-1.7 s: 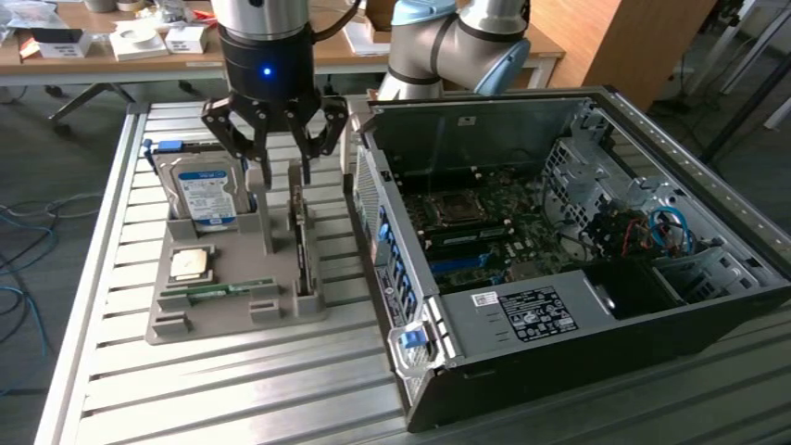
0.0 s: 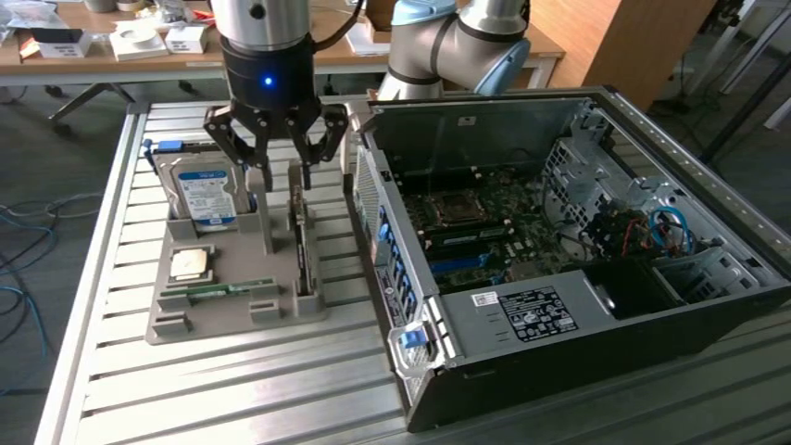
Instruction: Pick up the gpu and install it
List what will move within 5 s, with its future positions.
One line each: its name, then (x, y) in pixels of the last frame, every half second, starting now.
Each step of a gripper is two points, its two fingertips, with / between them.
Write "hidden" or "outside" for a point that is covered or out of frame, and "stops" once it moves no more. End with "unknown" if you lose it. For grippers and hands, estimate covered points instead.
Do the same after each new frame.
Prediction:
gripper: (306, 186)/(272, 188) (307, 188)/(272, 190) (307, 190)/(272, 192) (307, 192)/(273, 194) (307, 195)/(273, 197) (307, 198)/(274, 200) (308, 200)/(274, 202) (308, 203)/(274, 205) (308, 205)/(275, 207) (308, 208)/(275, 210) (308, 211)/(276, 214)

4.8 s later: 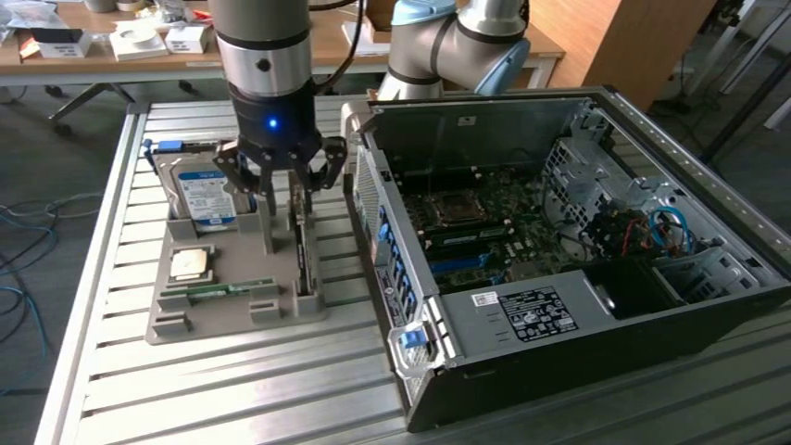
gripper: (308, 210)/(276, 212) (308, 212)/(276, 214) (312, 211)/(280, 213) (315, 215)/(283, 218) (317, 223)/(284, 225) (317, 227)/(285, 229) (317, 232)/(285, 234) (317, 236)/(286, 238) (318, 239)/(287, 242) stops

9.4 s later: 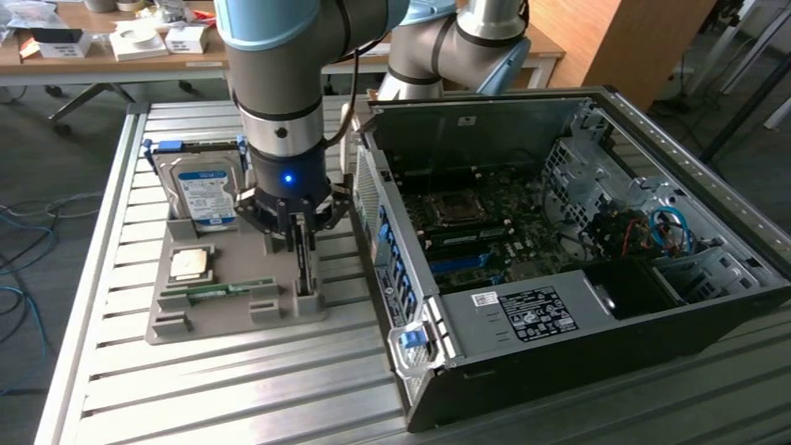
graphics card: (300, 240) (300, 240) (301, 240) (302, 240) (302, 240) (302, 240) (302, 240) (302, 238) (302, 236) (301, 230) (301, 224)

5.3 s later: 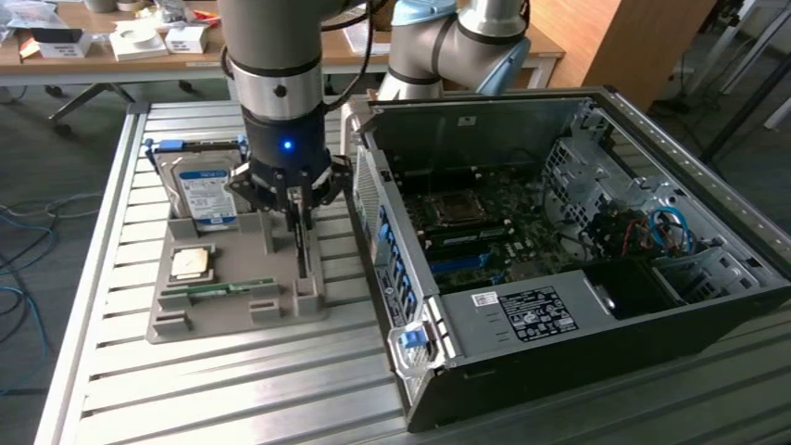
graphics card: (300, 220) (299, 211) (299, 201) (298, 190) (297, 181) (296, 172) (295, 163) (294, 153) (294, 142) (293, 132) (292, 125)
gripper: (307, 225)/(293, 227) (306, 215)/(292, 217) (305, 204)/(291, 205) (304, 194)/(290, 195) (304, 185)/(289, 186) (303, 176)/(288, 177) (302, 165)/(286, 167) (301, 153)/(285, 154) (300, 142)/(284, 143) (299, 130)/(282, 131) (299, 123)/(282, 124)

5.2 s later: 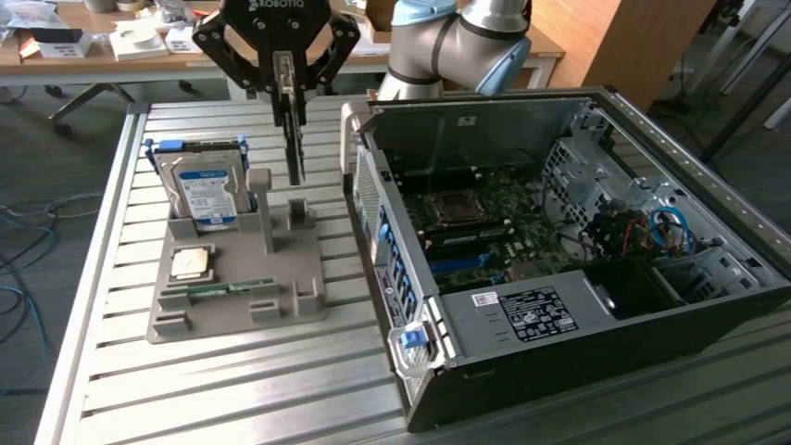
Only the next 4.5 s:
graphics card: (292, 122) (291, 116) (290, 113) (290, 110) (290, 107) (293, 103) (299, 103) (312, 102) (326, 101) (342, 100)
gripper: (299, 122)/(282, 123) (298, 115)/(281, 116) (298, 109)/(280, 110) (298, 109)/(280, 110) (298, 106)/(280, 107) (297, 102)/(279, 103) (305, 101)/(288, 102) (318, 100)/(301, 101) (332, 99)/(314, 100) (346, 98)/(329, 99)

